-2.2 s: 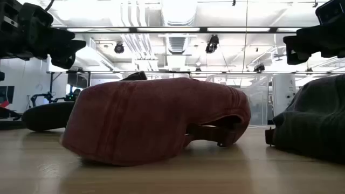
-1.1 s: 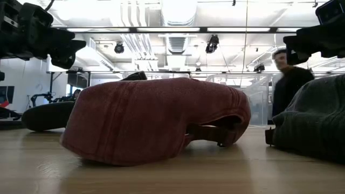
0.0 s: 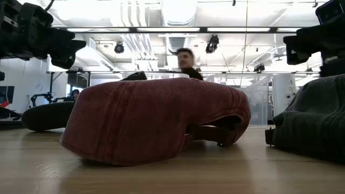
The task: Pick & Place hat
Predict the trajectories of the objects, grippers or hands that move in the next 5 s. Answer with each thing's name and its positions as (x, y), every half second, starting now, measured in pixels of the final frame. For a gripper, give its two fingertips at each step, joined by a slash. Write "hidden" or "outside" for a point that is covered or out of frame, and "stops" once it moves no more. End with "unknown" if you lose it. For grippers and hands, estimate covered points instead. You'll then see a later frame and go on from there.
faded red baseball cap: (155, 121) (155, 121) (155, 121) (155, 121) (155, 121) (149, 120) (139, 120) (134, 119) (120, 119) (108, 119) (103, 119)
dark gray baseball cap: (319, 119) (319, 119) (319, 119) (319, 119) (315, 117) (292, 117) (270, 121) (264, 120) (246, 118) (230, 107) (219, 62)
black baseball cap: (84, 105) (84, 105) (84, 105) (84, 105) (84, 105) (81, 104) (77, 104) (74, 104) (67, 104) (61, 104) (58, 104)
robot's right gripper: (296, 34)/(285, 40) (285, 18)/(278, 30) (299, 18)/(299, 31) outside outside outside outside outside (314, 96)/(326, 110) (279, 98)/(283, 104) (274, 66)/(274, 66)

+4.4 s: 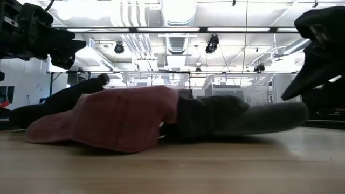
faded red baseball cap: (109, 119) (104, 119) (100, 119) stops
dark gray baseball cap: (232, 116) (221, 71) (217, 32) (239, 19) (230, 26) (231, 56) (240, 83) (239, 101) stops
robot's left gripper: (83, 45)/(75, 38) (83, 45)/(75, 38) (83, 45)/(75, 38) (83, 45)/(75, 38) (83, 45)/(75, 38) (83, 45)/(75, 38) (83, 45)/(75, 38) (83, 45)/(75, 38) (84, 45)/(76, 38) (86, 32)/(82, 18) (81, 57)/(84, 48)
robot's right gripper: (281, 99)/(289, 109) (276, 84)/(276, 84) outside outside outside (257, 21)/(257, 21) (245, 60)/(246, 60) (240, 50)/(246, 55) (233, 11)/(236, 23) (231, 32)/(237, 47) (222, 44)/(232, 58)

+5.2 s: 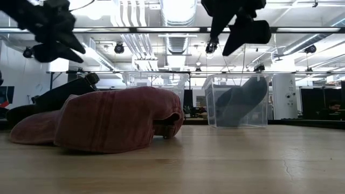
faded red baseball cap: (101, 120) (101, 120) (101, 120) (101, 120) (116, 119) (132, 119) (141, 119) stops
black baseball cap: (56, 104) (56, 104) (56, 104) (54, 104) (89, 64) (125, 24) (165, 1) (199, 2) (206, 4) (208, 5) (212, 4)
robot's left gripper: (85, 63)/(88, 57) (91, 92)/(91, 93) (93, 96)/(90, 97) (85, 114)/(81, 114) (77, 99)/(77, 99) (107, 17)/(107, 17) outside outside outside outside outside
robot's right gripper: (215, 38)/(225, 54) (234, 34)/(242, 49) (266, 34)/(264, 47) (270, 37)/(264, 49) (263, 34)/(259, 44) (251, 3)/(254, 13) outside/(250, 2) outside outside outside outside

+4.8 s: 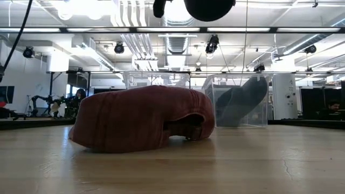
faded red baseball cap: (141, 119) (141, 119) (141, 119) (141, 119) (141, 119) (141, 119) (141, 119) (141, 119) (143, 120) (146, 121) (147, 123)
dark gray baseball cap: (239, 101) (239, 101) (239, 101) (239, 101) (239, 101) (232, 104) stops
black baseball cap: (209, 5) (216, 3) (223, 2) (240, 12) (234, 44) (230, 76) (230, 82) stops
clear plastic bin: (237, 100) (237, 100) (237, 100) (237, 100) (237, 100) (229, 100) stops
robot's left gripper: outside outside outside (186, 8)/outside (169, 15)/(179, 2) (133, 31)/(145, 22) (98, 62)/(108, 57) (91, 95)/(102, 86) (101, 110)/(110, 97) (111, 102)/(118, 86) (114, 103)/(121, 83)
robot's right gripper: outside outside outside (253, 3)/(253, 3) (252, 44)/(252, 44) (238, 79)/(239, 78) (233, 67)/(239, 68) (249, 12)/(254, 23) (263, 28)/(272, 45) (215, 100)/(231, 115) (187, 116)/(203, 129)

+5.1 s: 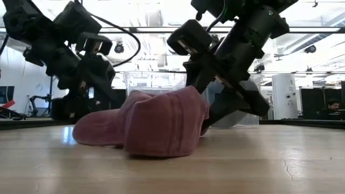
faded red baseball cap: (146, 123) (142, 120) (154, 89) (173, 37) (151, 59) (154, 96) (150, 101) stops
robot's left gripper: (112, 108)/(120, 88) (126, 95)/(131, 75) (139, 55)/(139, 55) outside (137, 31)/(137, 31) (143, 62)/(147, 60) (132, 22)/(137, 13) outside (116, 6)/outside outside (90, 2)/outside
robot's right gripper: (183, 113)/(198, 126) (185, 115)/(200, 127) (191, 71)/(203, 86) outside/(236, 3) (233, 9)/(240, 21) (235, 19)/(242, 29) (245, 1)/(247, 13) outside outside (311, 14)/(298, 29) (308, 67)/(297, 77)

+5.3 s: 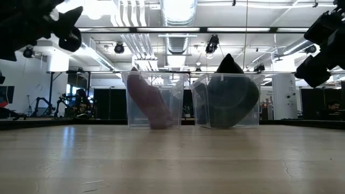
robot's left gripper: (79, 3)/outside (84, 44)/(76, 37) (87, 48)/(80, 42) stops
robot's right gripper: (308, 66)/(297, 76) (308, 68)/(297, 77) (308, 67)/(297, 77) (308, 67)/(297, 77) (303, 28)/(289, 39) (288, 16)/(276, 25) (290, 32)/(277, 40) (296, 33)/(281, 39) stops

